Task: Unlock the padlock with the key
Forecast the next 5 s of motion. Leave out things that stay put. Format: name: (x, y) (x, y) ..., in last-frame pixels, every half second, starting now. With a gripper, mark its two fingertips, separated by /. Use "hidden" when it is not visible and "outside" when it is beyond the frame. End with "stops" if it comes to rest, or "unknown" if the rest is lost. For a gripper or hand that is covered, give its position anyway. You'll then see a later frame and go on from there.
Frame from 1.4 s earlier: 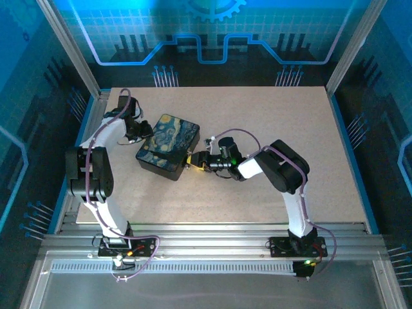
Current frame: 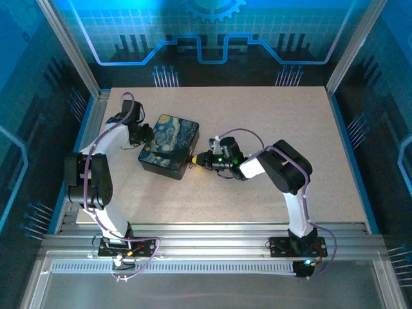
Starry Night patterned tin box: (169, 146) (171, 144) (173, 142) (177, 139) (182, 137) (186, 134) (186, 131) (187, 129) stops
small padlock with silver shackle: (192, 158) (195, 156) (197, 154) (201, 151) (205, 148) (208, 144) (209, 139) (210, 136) (212, 135) (213, 133) (215, 131)
small silver keys on a ring: (191, 166) (193, 164) (195, 162) (199, 160) (204, 157) (207, 154) (208, 149) (210, 145) (212, 144) (213, 141) (214, 138)
robot's left gripper: (146, 140)/(150, 138) (143, 141)/(147, 139) (140, 146)/(147, 144) (148, 149)/(157, 147) (152, 147)/(159, 146) (154, 146)/(161, 144) (156, 144)/(162, 143) (157, 143)/(163, 141) stops
robot's right gripper: (194, 160)/(195, 160) (197, 155)/(198, 156) (200, 156)/(200, 156) (204, 153)/(205, 153) (207, 149)/(208, 149) (211, 148)/(212, 148) (213, 142)/(213, 143) (213, 133)/(213, 133) (214, 134)/(215, 134) (217, 135)/(217, 136) (217, 129)/(217, 129)

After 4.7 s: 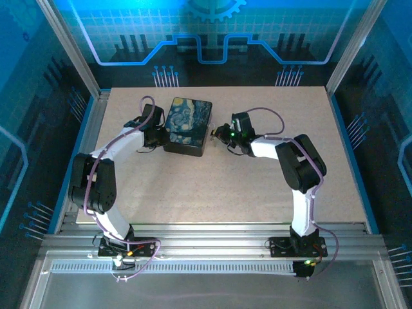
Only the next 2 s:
small padlock with silver shackle: (214, 131) (216, 130) (230, 140) (234, 149) (234, 149)
small silver keys on a ring: (212, 138) (215, 138) (228, 150) (230, 158) (230, 158)
robot's left gripper: (160, 142)/(165, 141) (160, 142)/(165, 141) (155, 145)/(167, 142) (137, 131)/(157, 123) (128, 149)/(149, 146)
robot's right gripper: (216, 132)/(216, 133) (216, 126)/(216, 127) (230, 141)/(231, 142) (232, 138)/(251, 142) (269, 147)/(292, 146)

